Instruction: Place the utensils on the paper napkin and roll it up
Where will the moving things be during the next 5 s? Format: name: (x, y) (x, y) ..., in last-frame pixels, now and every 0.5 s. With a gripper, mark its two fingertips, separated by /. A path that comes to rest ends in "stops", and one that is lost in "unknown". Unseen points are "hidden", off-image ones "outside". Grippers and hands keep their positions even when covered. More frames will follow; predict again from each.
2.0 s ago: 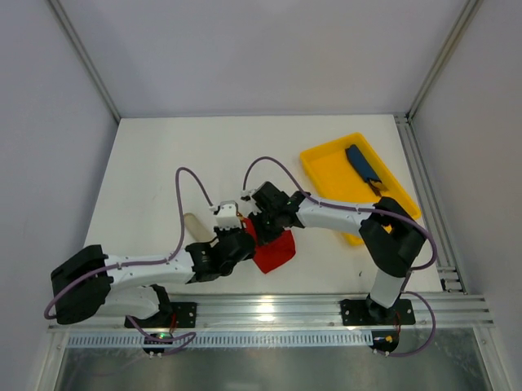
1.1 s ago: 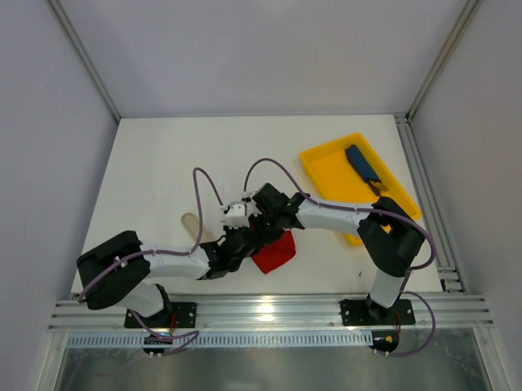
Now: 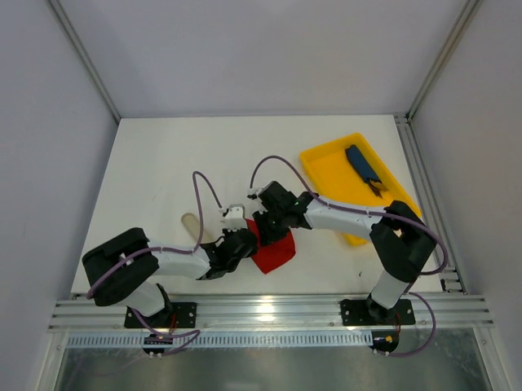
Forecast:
robot's left gripper: (251, 237)/(251, 237) (254, 238)/(254, 238) (258, 239)/(258, 239) (262, 241)/(262, 241) stops
robot's right gripper: (262, 244)/(266, 242) (277, 226)/(277, 226) (280, 238)/(280, 238) (283, 241)/(283, 241) (279, 229)/(279, 229) (287, 233)/(287, 233) (289, 232)/(289, 232) (286, 229)/(286, 229) (289, 237)/(289, 237) (289, 230)/(291, 230) (281, 268)/(287, 267)

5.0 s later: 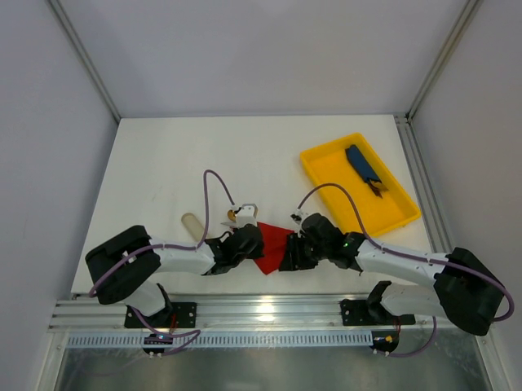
robot's right gripper: (280, 268)/(287, 267) (277, 263)/(289, 257) (278, 259)/(290, 245) (270, 269)/(284, 264) (283, 271)/(295, 277) (276, 269)/(287, 277) (268, 270)/(276, 276) (270, 270)/(276, 275) (270, 271)/(272, 273) (268, 266)/(268, 266) (269, 253)/(269, 253)

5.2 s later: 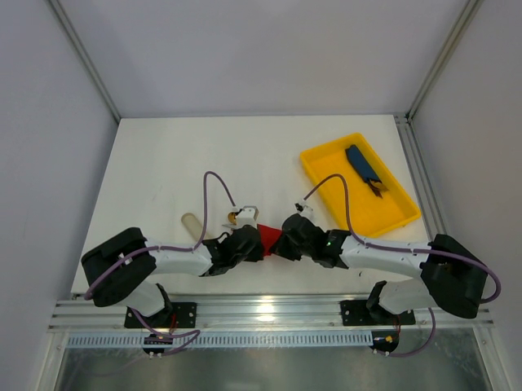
red paper napkin: (268, 240) (268, 240) (268, 242) (268, 242) (268, 241) (267, 239) (268, 231) (270, 226) (272, 228) (275, 232) (278, 235)
robot's left gripper: (263, 248)/(263, 248) (263, 246)/(263, 246) (264, 240)/(264, 240) (263, 230)/(263, 230) (263, 238)/(263, 238) (262, 240)/(262, 240) (261, 241)/(261, 241) (262, 240)/(262, 240) (265, 236)/(265, 236) (271, 242)/(271, 242) (273, 252)/(273, 252)
robot's right gripper: (271, 249)/(271, 249) (272, 250)/(272, 250) (273, 254)/(273, 254) (274, 254)/(274, 254) (274, 254)/(274, 254) (276, 244)/(276, 244) (276, 229)/(276, 229) (275, 230)/(275, 230) (278, 243)/(280, 243) (278, 242)/(291, 243) (297, 208)/(303, 208)

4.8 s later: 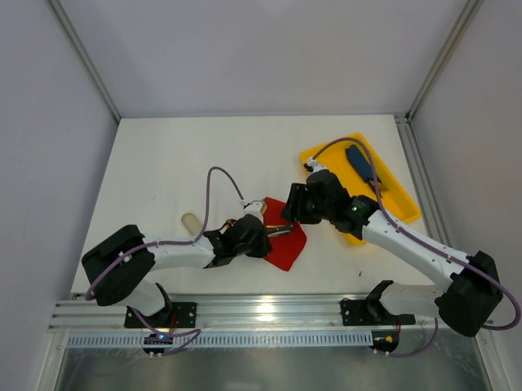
robot's left gripper: (271, 247)/(271, 247) (272, 254)/(272, 254) (278, 243)/(278, 243) (270, 238)/(270, 238) (276, 229)/(276, 229) (282, 230)/(282, 230) stops
robot's right gripper: (282, 215)/(294, 216) (306, 210)/(306, 210) (305, 224)/(305, 224) (293, 227)/(293, 227) (291, 231)/(291, 231) (291, 232)/(291, 232) (291, 232)/(291, 232) (289, 215)/(290, 215) (270, 191)/(282, 187) (274, 198)/(286, 195) (271, 204)/(280, 202)

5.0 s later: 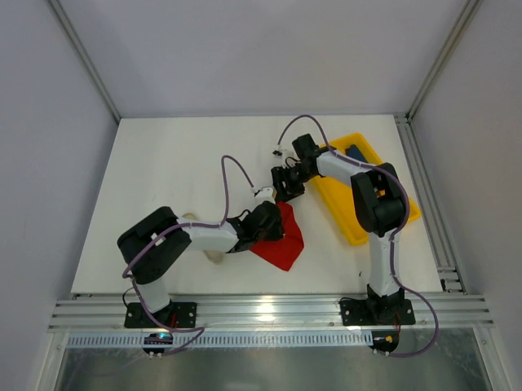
red paper napkin: (277, 236) (277, 238) (277, 238) (277, 238) (277, 238) (277, 239) (277, 240) (277, 241) (277, 243) stops
robot's right gripper: (271, 204)/(281, 202) (269, 211)/(274, 210) (268, 208)/(271, 208) (266, 210)/(273, 208) (270, 210)/(273, 209) (272, 211)/(272, 211) (275, 217)/(275, 217) (278, 222)/(278, 222) (279, 226)/(279, 226) (279, 231)/(279, 231) (280, 237)/(280, 237)

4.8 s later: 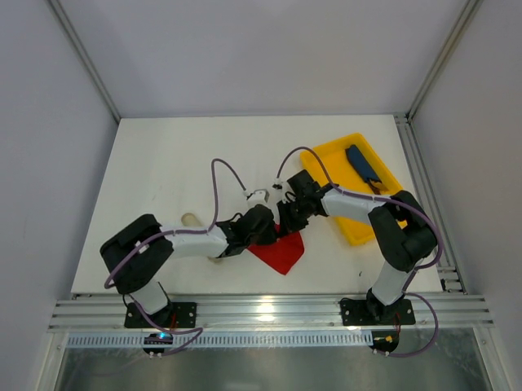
robot's left gripper: (277, 233)/(277, 233) (267, 226)/(267, 226) (268, 225)/(268, 225) (275, 225)/(275, 225) (273, 229)/(273, 229) (273, 230)/(273, 230) (273, 230)/(273, 230) (273, 230)/(273, 230) (273, 229)/(273, 229) (273, 228)/(273, 228) (271, 240)/(271, 240)
robot's right gripper: (280, 236)/(280, 236) (280, 238)/(280, 238) (279, 239)/(279, 239) (279, 240)/(279, 240) (277, 240)/(281, 239) (276, 237)/(281, 235) (281, 228)/(281, 228) (280, 234)/(280, 234) (281, 241)/(281, 241) (283, 247)/(283, 247) (283, 247)/(283, 247)

